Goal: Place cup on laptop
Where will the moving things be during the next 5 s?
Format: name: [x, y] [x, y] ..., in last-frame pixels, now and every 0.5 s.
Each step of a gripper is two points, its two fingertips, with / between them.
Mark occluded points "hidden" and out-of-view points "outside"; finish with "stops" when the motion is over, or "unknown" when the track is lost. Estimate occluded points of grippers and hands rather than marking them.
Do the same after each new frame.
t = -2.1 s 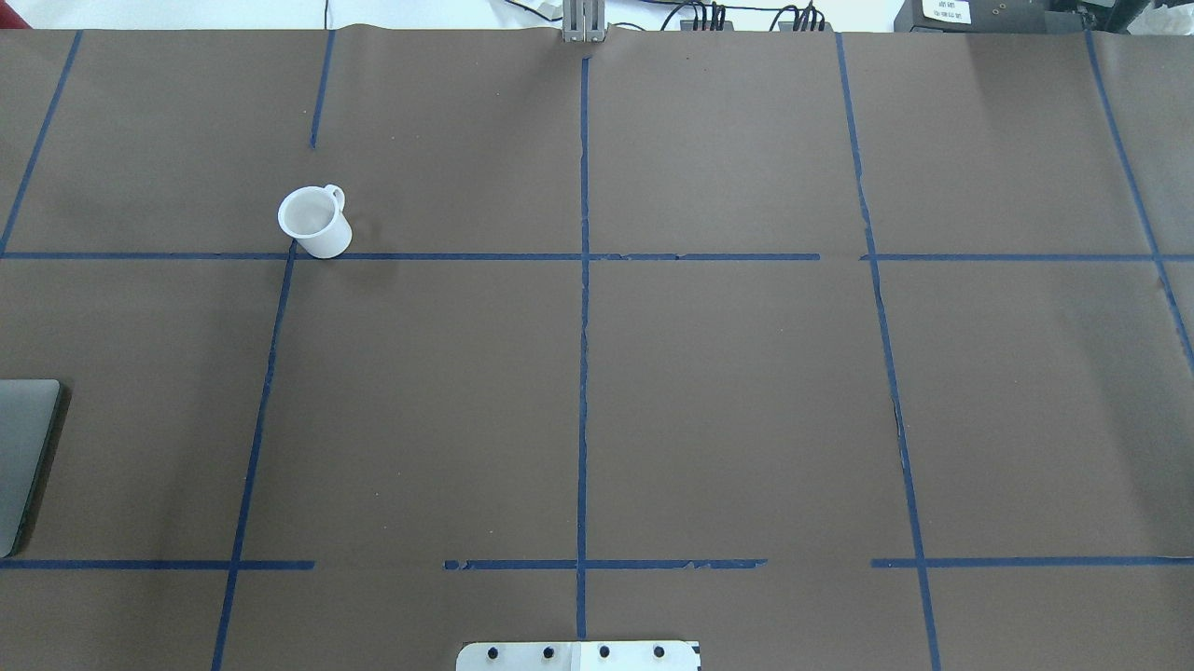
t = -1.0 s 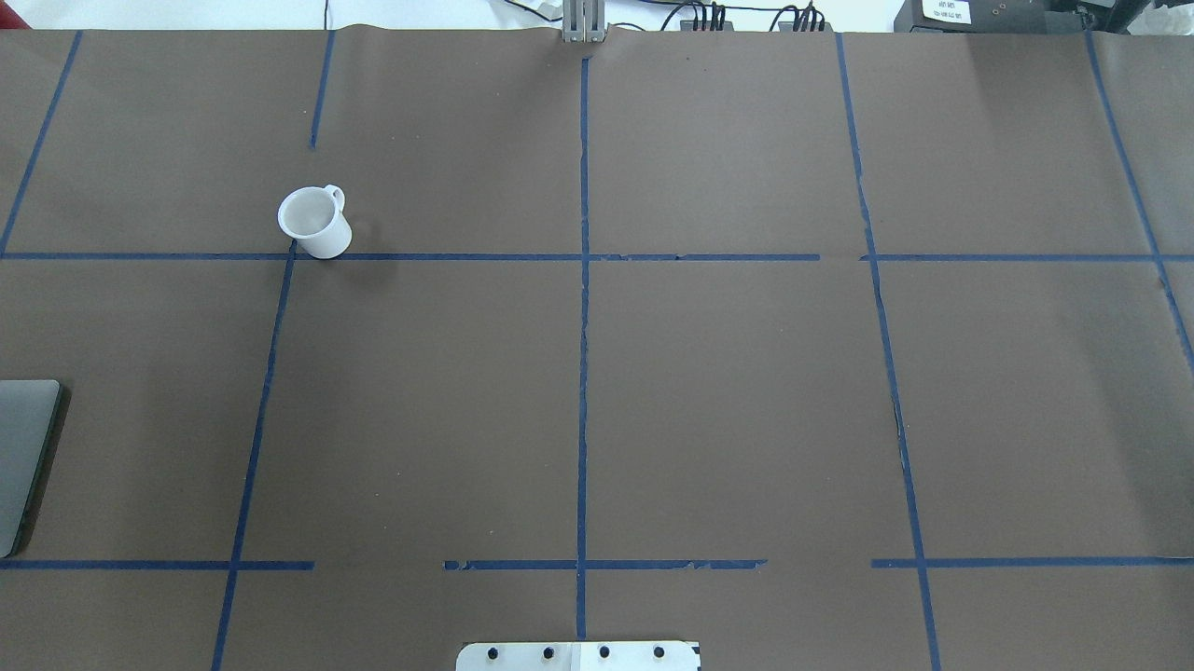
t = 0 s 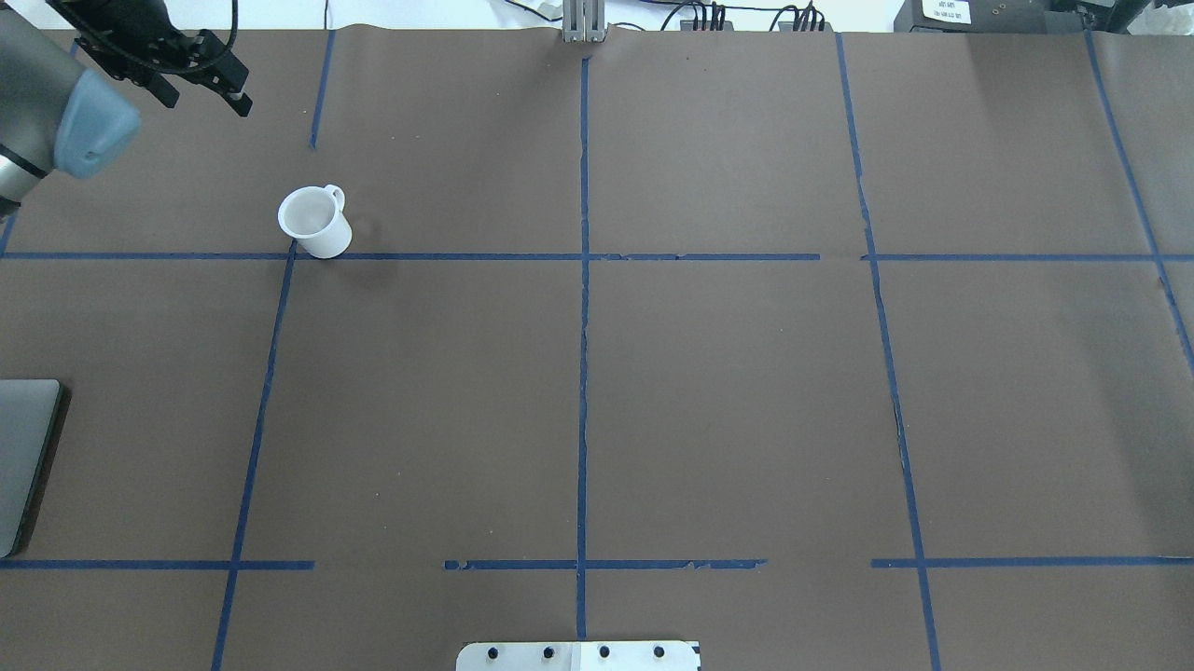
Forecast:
white cup: [315, 220] [315, 220] [316, 221] [317, 223] [319, 228] [318, 228] [285, 202] [208, 186] [108, 232] [45, 291] hidden
robot's left gripper: [175, 108]/[240, 116] [248, 127]/[309, 135] [296, 175]/[354, 183] [311, 203]/[366, 210] [318, 209]/[360, 215] [330, 212]/[346, 214] [309, 177]/[319, 178] [228, 154]/[240, 154] [114, 213]/[126, 214] [7, 309]/[20, 309] outside

